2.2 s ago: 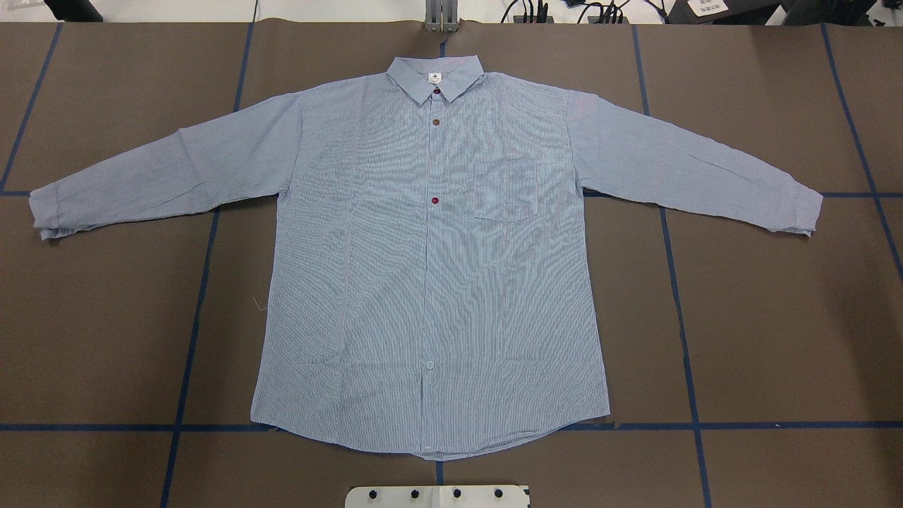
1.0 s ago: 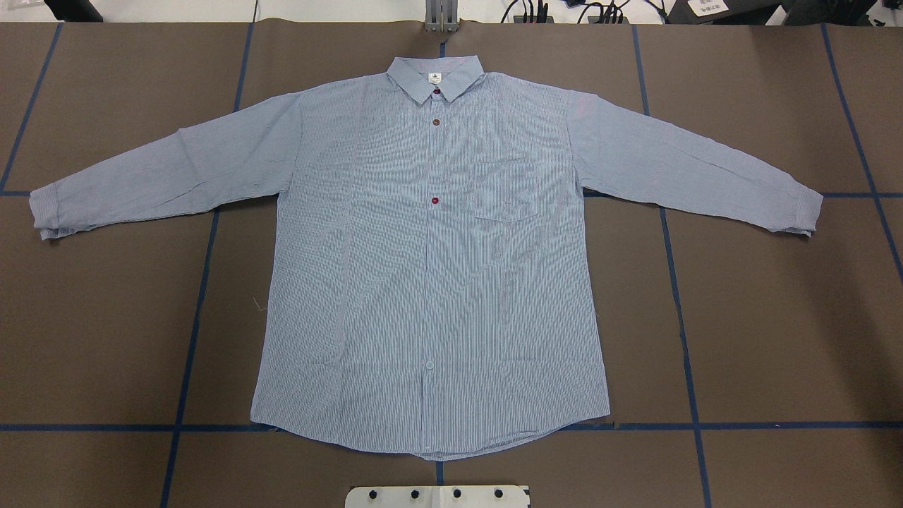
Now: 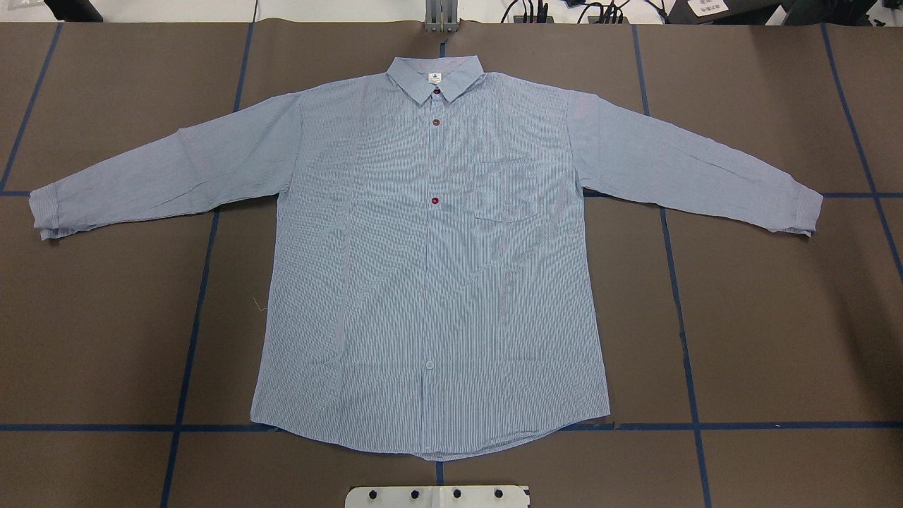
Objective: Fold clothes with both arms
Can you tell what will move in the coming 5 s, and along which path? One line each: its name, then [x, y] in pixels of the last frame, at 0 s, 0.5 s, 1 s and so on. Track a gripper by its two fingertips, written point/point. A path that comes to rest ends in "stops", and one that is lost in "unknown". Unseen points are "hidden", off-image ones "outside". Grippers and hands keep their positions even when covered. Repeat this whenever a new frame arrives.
blue striped shirt: [430, 248] [430, 248] [430, 248] [430, 248] [430, 248] [430, 248] [430, 248] [428, 249] [425, 249] [422, 250] [408, 254]
robot's right gripper: outside [834, 174]/[880, 170] [817, 181]/[856, 178] [807, 187]/[836, 185] [805, 191]/[832, 188] [801, 193]/[825, 191] [799, 196]/[824, 193] [802, 197]/[821, 195] [794, 186]/[796, 186] [722, 138]/[724, 138] [557, 114]/[559, 115]

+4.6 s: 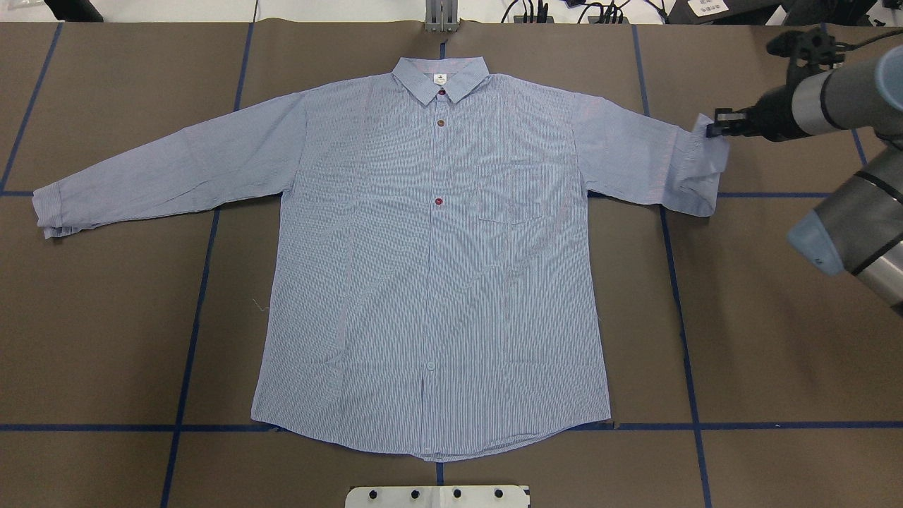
blue striped shirt: [422, 250] [407, 255] [400, 257] stops
robot's left gripper: outside outside outside outside outside outside outside outside [5, 202]/[48, 205] [40, 215]/[71, 212] [38, 220]/[69, 219]
robot's right gripper: [703, 133]/[706, 133] [540, 112]/[543, 113] [427, 93]/[429, 94] [383, 119]/[389, 121] [331, 106]/[366, 123] [356, 91]/[410, 110] [512, 86]/[573, 93] [718, 110]/[783, 103] [835, 132]/[896, 122] [845, 133]/outside [846, 133]/outside

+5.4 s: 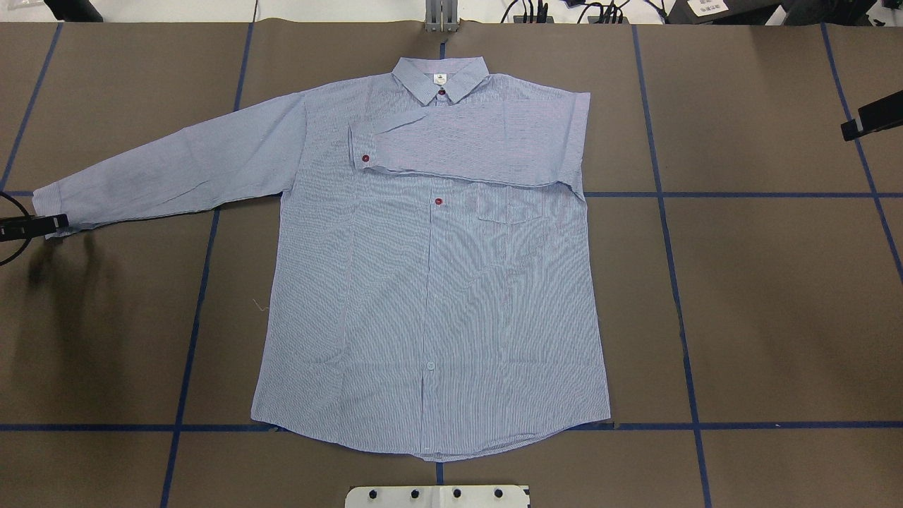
blue striped shirt: [399, 257] [400, 257] [400, 257] [403, 258] [415, 261] [426, 264] [433, 265] stops
robot's left gripper: [37, 221]/[68, 220] [44, 221]/[65, 220] [60, 218]/[61, 218] [98, 197]/[98, 197] [192, 126]/[193, 126] [351, 114]/[351, 114] [441, 95]/[441, 95] [488, 130]/[490, 129] [511, 164]/[538, 159] [500, 169]/[556, 163] [369, 205]/[427, 212]
robot's right gripper: [846, 133]/outside [847, 133]/outside [846, 132]/outside [846, 132]/outside [846, 131]/outside [846, 131]/outside [847, 132]/outside [846, 132]/outside [846, 132]/outside [828, 123]/[889, 122] [707, 172]/[768, 181]

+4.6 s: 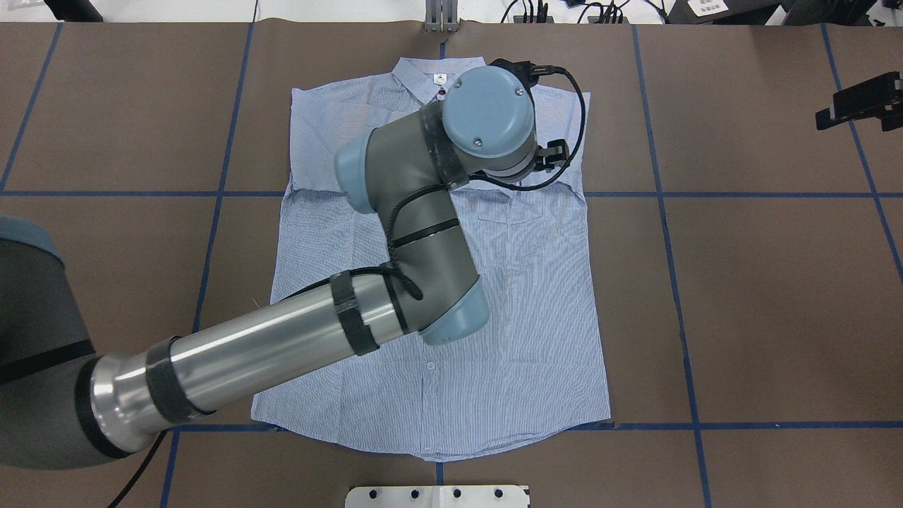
robot's left gripper: [489, 172]/[546, 167] [351, 210]/[410, 218] [264, 247]/[322, 258] [220, 322]/[273, 326] [230, 377]/[280, 377] [244, 388]/[278, 388] [256, 397]/[286, 398] [254, 405]/[283, 406] [251, 407]/[280, 408] [258, 415]/[276, 416] [269, 417]/[270, 417]
robot's right gripper: [818, 124]/[879, 124] [692, 183]/[753, 193] [603, 303]/[666, 317] [581, 359]/[644, 373] [581, 361]/[643, 375] [581, 361]/[643, 375] [580, 362]/[643, 375] [580, 363]/[643, 376] [579, 365]/[642, 379] [579, 368]/[641, 381] [579, 378]/[641, 391]

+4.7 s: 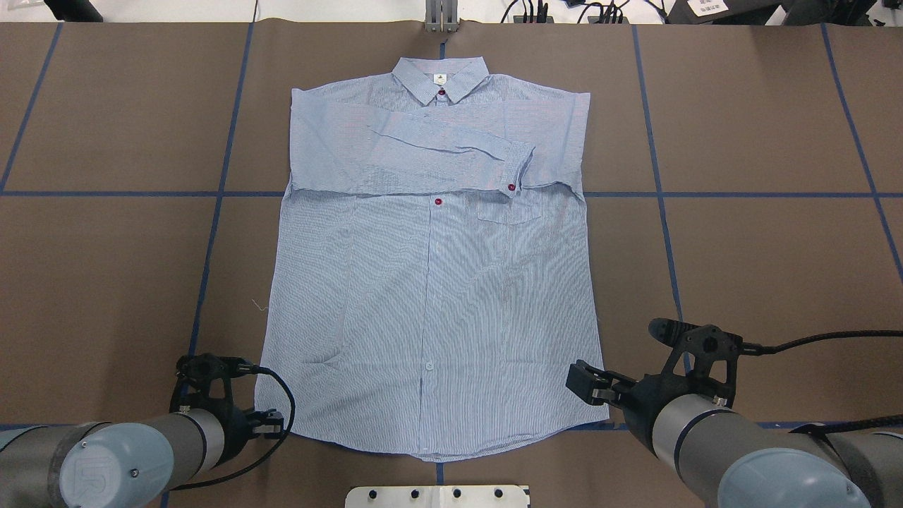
robot's right gripper: [579, 370]/[642, 383] [578, 389]/[639, 402] [591, 416]/[646, 427] [602, 417]/[631, 422] [602, 417]/[624, 420] [605, 417]/[627, 420] [605, 417]/[627, 420] [596, 416]/[617, 419] [598, 415]/[619, 418] [604, 415]/[614, 417] [602, 411]/[630, 414]

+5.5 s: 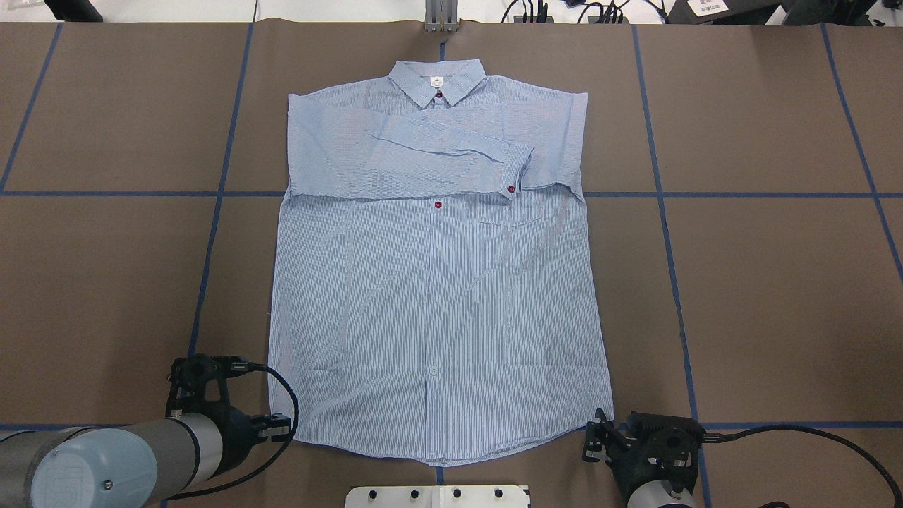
blue striped shirt: [436, 270] [436, 270] [436, 270] [436, 270] [436, 270] [428, 307] [424, 311] [427, 271] [429, 230] [425, 229] [419, 224]
robot's left gripper: [280, 419]/[281, 419] [280, 419]/[281, 419] [281, 418]/[282, 418] [282, 418]/[283, 418] [285, 432]/[286, 432] [222, 447]/[224, 447] [267, 306]/[268, 306] [258, 190]/[259, 190] [283, 159]/[284, 159] [284, 155]/[285, 155] [276, 151]/[286, 153]
robot's right gripper: [598, 413]/[632, 417] [602, 415]/[627, 417] [595, 416]/[610, 418] [594, 408]/[594, 408] [600, 399]/[601, 399] [642, 383]/[643, 383] [620, 286]/[621, 286] [604, 187]/[605, 188] [582, 149]/[583, 149] [574, 153]/[574, 153] [575, 152]/[577, 153]

